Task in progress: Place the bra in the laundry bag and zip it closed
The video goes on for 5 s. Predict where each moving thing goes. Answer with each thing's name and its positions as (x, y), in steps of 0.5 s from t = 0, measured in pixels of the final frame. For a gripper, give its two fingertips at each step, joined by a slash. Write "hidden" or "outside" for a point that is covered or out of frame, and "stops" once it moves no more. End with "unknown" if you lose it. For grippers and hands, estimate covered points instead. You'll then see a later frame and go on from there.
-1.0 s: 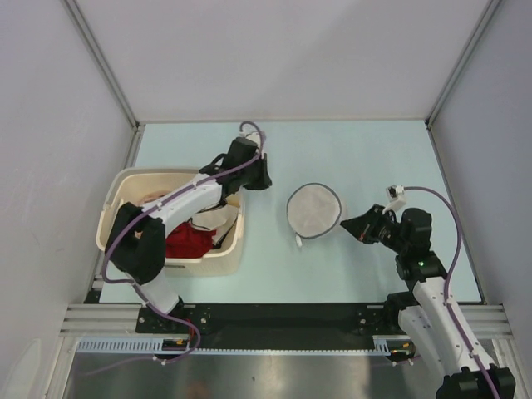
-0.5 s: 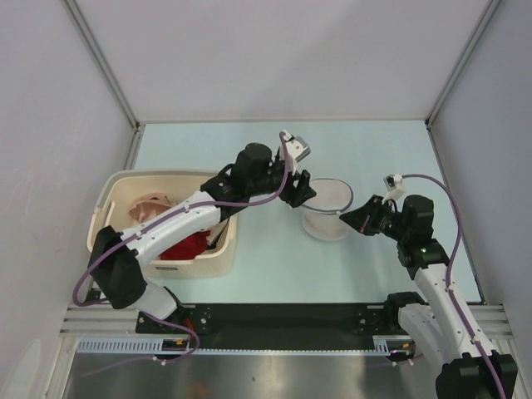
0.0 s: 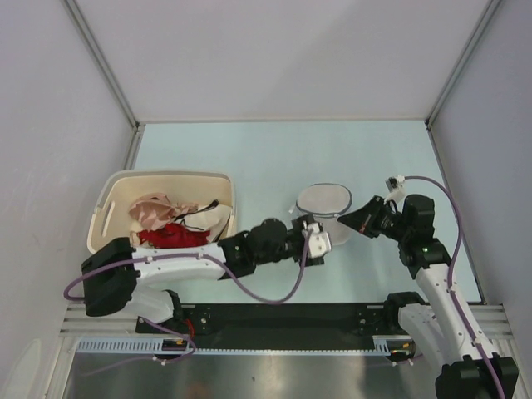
round white mesh laundry bag: (324, 214) (325, 221) (323, 228) (319, 229) (319, 230) (322, 228) (322, 227) (322, 227) (324, 228) (329, 232) (331, 231)
robot's left gripper: (321, 223)/(328, 247) (326, 209)/(334, 230) (319, 217)/(331, 235) (322, 275)/(332, 284) (311, 261)/(329, 269) (309, 252)/(324, 257) (313, 242)/(323, 245) (303, 234)/(303, 234) (301, 244)/(301, 244) (344, 250)/(344, 250) (344, 243)/(344, 243)
robot's right gripper: (339, 218)/(339, 218) (336, 220)/(341, 227) (342, 213)/(357, 225) (337, 225)/(348, 230) (339, 229)/(339, 229) (340, 223)/(340, 223) (339, 221)/(339, 221) (337, 226)/(337, 226) (342, 222)/(342, 222) (335, 196)/(354, 207) (355, 212)/(376, 228)

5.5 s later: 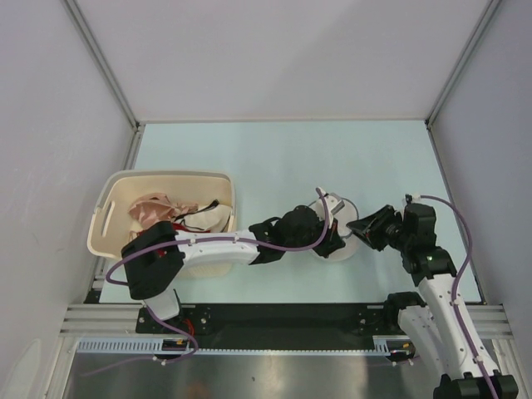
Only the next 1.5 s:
round white mesh laundry bag: (333, 229) (326, 226) (323, 230) (321, 234)
robot's left gripper: (345, 244)/(345, 244) (300, 235)/(300, 235) (263, 217)/(285, 228) (269, 235)/(274, 263)
robot's right gripper: (348, 224)/(351, 228) (343, 220)/(343, 220) (336, 198)/(355, 209) (332, 219)/(352, 219)

